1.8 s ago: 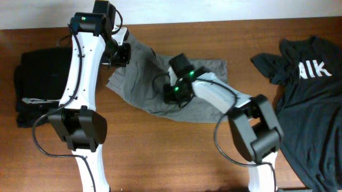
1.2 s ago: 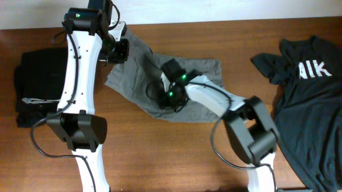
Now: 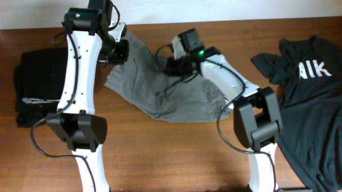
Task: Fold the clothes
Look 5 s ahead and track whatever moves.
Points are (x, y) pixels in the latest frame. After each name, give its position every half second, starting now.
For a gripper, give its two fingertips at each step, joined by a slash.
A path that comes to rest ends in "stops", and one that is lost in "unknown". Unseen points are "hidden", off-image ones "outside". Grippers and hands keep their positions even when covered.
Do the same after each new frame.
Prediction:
grey shorts: (167, 86) (167, 86) (167, 86) (168, 86) (174, 86) (183, 88) (187, 89) (189, 89) stops
robot's left gripper: (122, 62)/(123, 62) (122, 62)/(123, 62) (122, 62)/(123, 62) (121, 60)/(122, 60) (141, 61)/(142, 61) (169, 61)/(170, 61) (189, 66)/(190, 66) (200, 67)/(218, 68) (197, 55)/(197, 55) (199, 62)/(199, 62) (196, 65)/(196, 65)
robot's right gripper: (165, 69)/(165, 69) (159, 69)/(159, 69) (166, 77)/(166, 77) (218, 72)/(218, 72) (228, 78)/(228, 78) (236, 81)/(236, 81) (240, 81)/(240, 81) (239, 80)/(239, 80) (220, 80)/(220, 80) (207, 98)/(207, 98) (207, 109)/(207, 109)

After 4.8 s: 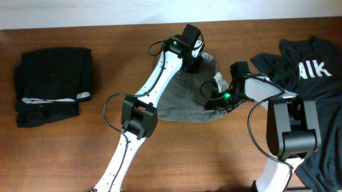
grey shorts: (190, 90) (190, 90) (190, 91) (190, 91) (189, 91) (189, 91) (189, 91) (189, 91) (189, 91) (185, 90) (175, 89)
robot's left gripper: (196, 67)/(196, 67) (196, 54)/(196, 54) (205, 61)/(205, 61) (203, 63)/(204, 63) (176, 48)/(176, 48) (193, 65)/(193, 65) (198, 80)/(198, 80) (183, 98)/(183, 98) (187, 101)/(187, 101) (170, 106)/(170, 106) (148, 94)/(148, 94)
robot's right gripper: (207, 109)/(207, 109) (208, 112)/(208, 112) (208, 112)/(208, 112) (209, 110)/(211, 110) (235, 67)/(254, 70) (253, 68)/(278, 75) stops

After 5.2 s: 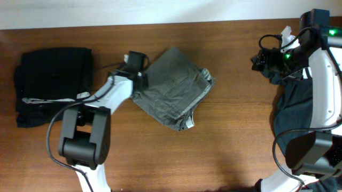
grey shorts: (172, 88) (172, 88) (172, 88) (172, 88) (169, 85) (159, 71) (157, 68) (157, 68) (155, 78) (154, 88) (153, 92)
robot's left gripper: (132, 80)/(137, 80) (146, 74)/(146, 74) (187, 105)/(187, 105) (190, 120)/(190, 120) (177, 121)/(177, 121) (136, 98)/(136, 97) (148, 69)/(150, 69) (171, 80)/(173, 80) (162, 100)/(164, 100) (142, 112)/(145, 112) (118, 101)/(139, 95)

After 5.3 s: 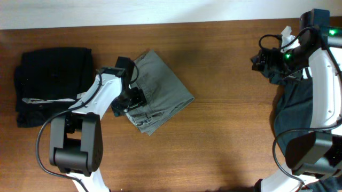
grey shorts: (153, 92) (153, 92) (153, 92) (153, 93) (152, 93) (139, 86) (115, 73) (89, 64) (59, 62) (55, 74) (54, 77)
robot's left gripper: (125, 113)/(143, 105) (126, 114)/(143, 105) (125, 113)/(143, 104) (126, 113)/(141, 106) (134, 109)/(135, 108) (131, 104)/(132, 104) (115, 69)/(116, 68) (73, 63)/(75, 63) (32, 66)/(36, 66) (22, 80)/(29, 79) (38, 79)/(47, 76)

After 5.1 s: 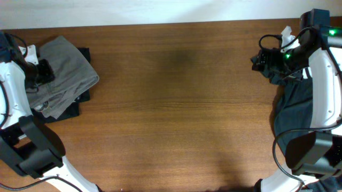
robot's left gripper: (48, 81)/(56, 78) (64, 96)/(70, 92) (51, 70)/(60, 64) (56, 60)/(76, 49) stops
robot's right gripper: (253, 68)/(278, 75) (253, 68)/(278, 75) (253, 68)/(278, 75) (253, 68)/(278, 75) (253, 68)/(278, 74) (242, 97)/(277, 83) (260, 145)/(299, 126) (244, 120)/(279, 107) (232, 114)/(262, 106) (230, 118)/(258, 111) (229, 120)/(256, 113)

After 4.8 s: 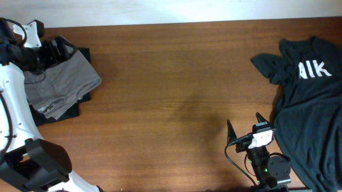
robot's left gripper: (56, 60)/(76, 49) (56, 60)/(76, 49) (50, 57)/(72, 46) (48, 81)/(91, 89) (87, 123)/(119, 130) (86, 112)/(117, 116) (84, 119)/(114, 119) (85, 124)/(114, 123) stops

